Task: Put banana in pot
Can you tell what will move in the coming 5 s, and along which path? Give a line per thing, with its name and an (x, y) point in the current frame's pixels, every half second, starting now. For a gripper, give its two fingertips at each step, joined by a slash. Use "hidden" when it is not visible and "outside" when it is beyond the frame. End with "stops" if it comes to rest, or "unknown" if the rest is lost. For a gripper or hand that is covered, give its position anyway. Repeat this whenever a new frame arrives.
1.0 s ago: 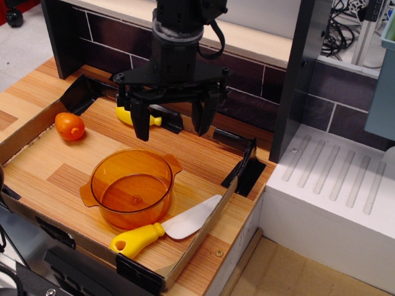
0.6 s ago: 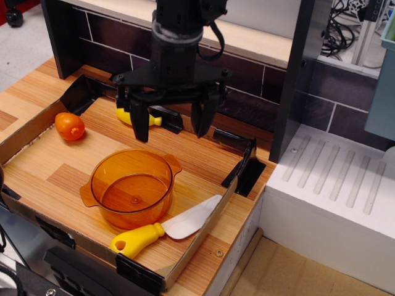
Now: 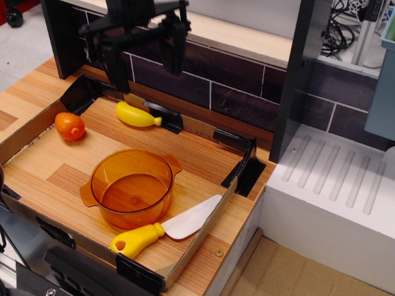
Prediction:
yellow toy banana: (137, 116) (137, 116) (137, 116) (137, 116) (137, 116) (134, 120) (132, 124) (130, 118) (131, 103) (132, 148) (130, 194)
black robot gripper: (125, 94)/(176, 75) (101, 95)/(143, 71) (107, 112)/(138, 84) (114, 129)/(134, 97) (120, 137)/(136, 105) (124, 144)/(140, 113) (133, 140)/(142, 121) (131, 134)/(140, 116) (132, 121)/(143, 102) (130, 157)/(148, 131) (125, 184)/(151, 150)

